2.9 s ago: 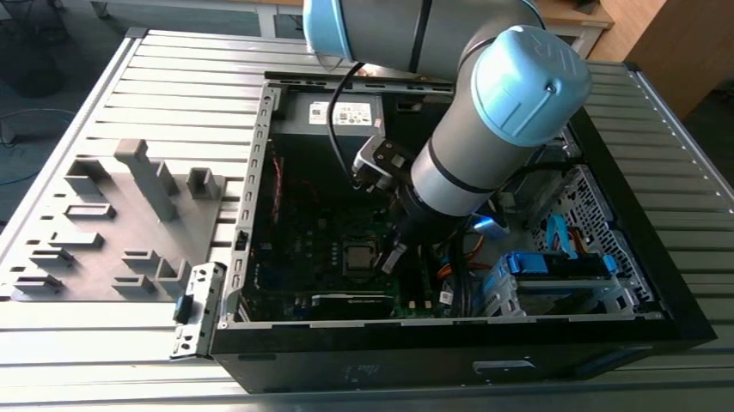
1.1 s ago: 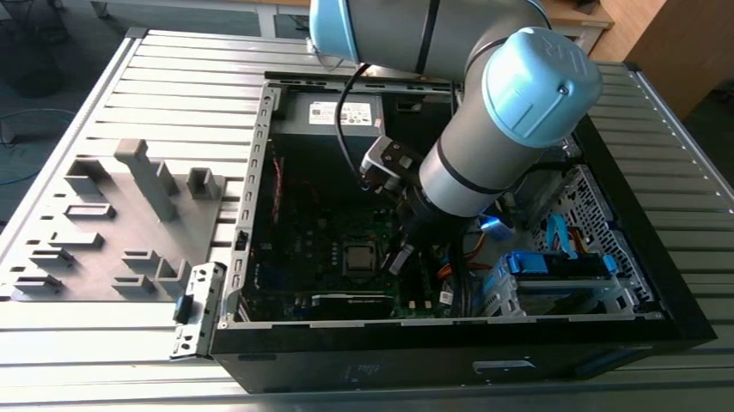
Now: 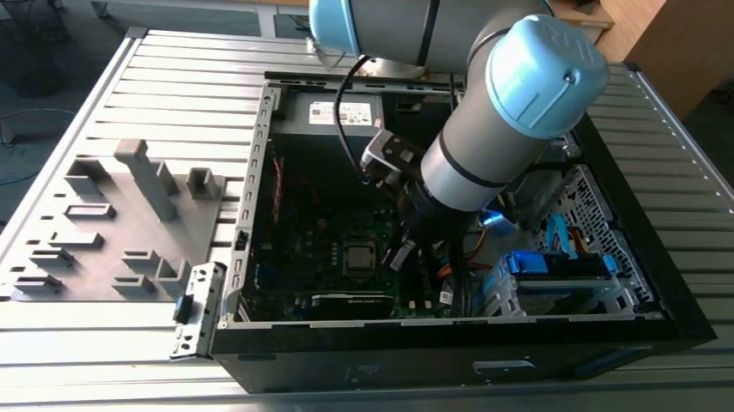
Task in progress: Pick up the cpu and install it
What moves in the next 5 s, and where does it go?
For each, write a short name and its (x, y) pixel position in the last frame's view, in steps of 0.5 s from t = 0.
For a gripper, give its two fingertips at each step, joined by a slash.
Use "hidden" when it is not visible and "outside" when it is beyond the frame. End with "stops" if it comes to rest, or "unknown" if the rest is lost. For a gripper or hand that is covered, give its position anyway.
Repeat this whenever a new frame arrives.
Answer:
gripper: (392, 262)/(392, 262) (392, 257)/(392, 258) (392, 252)/(392, 252) (389, 247)/(388, 248) (384, 245)/(384, 245) (382, 240)/(382, 241) (380, 238)/(380, 238) stops

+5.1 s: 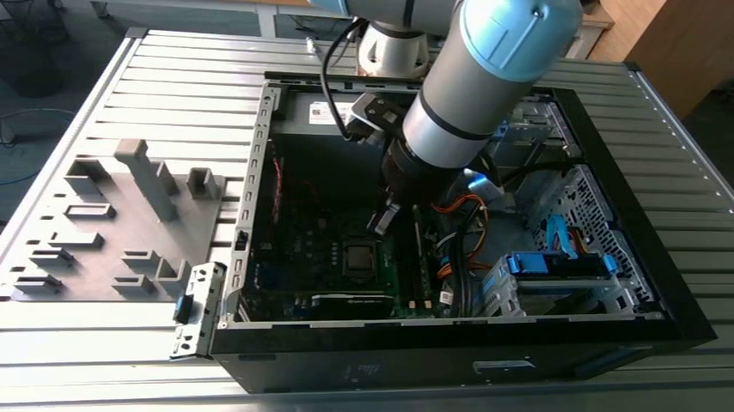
gripper: (379, 234)/(379, 234) (379, 238)/(379, 238) (380, 242)/(380, 243) (381, 246)/(380, 246) (381, 249)/(381, 249) (382, 252)/(382, 253) (382, 253)/(382, 253) (382, 255)/(381, 256) (382, 259)/(381, 259) stops

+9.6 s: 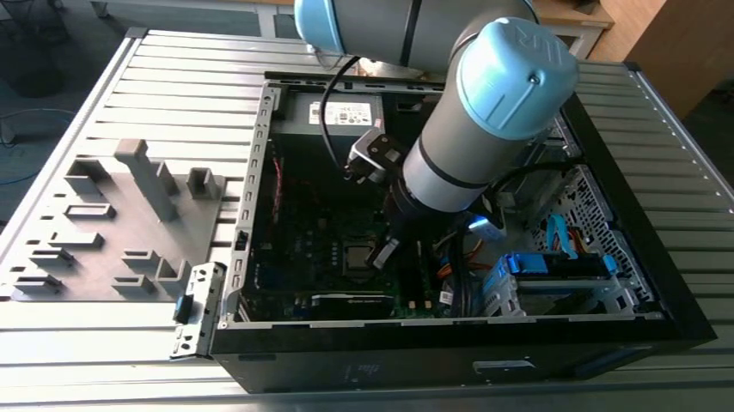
gripper: (384, 262)/(384, 262) (384, 264)/(384, 265) (384, 267)/(384, 268) (386, 268)/(386, 268) (387, 268)/(387, 268) (385, 267)/(385, 267) (384, 266)/(384, 266) (385, 263)/(384, 263) (386, 257)/(386, 257) (388, 248)/(388, 249) (390, 240)/(389, 241)

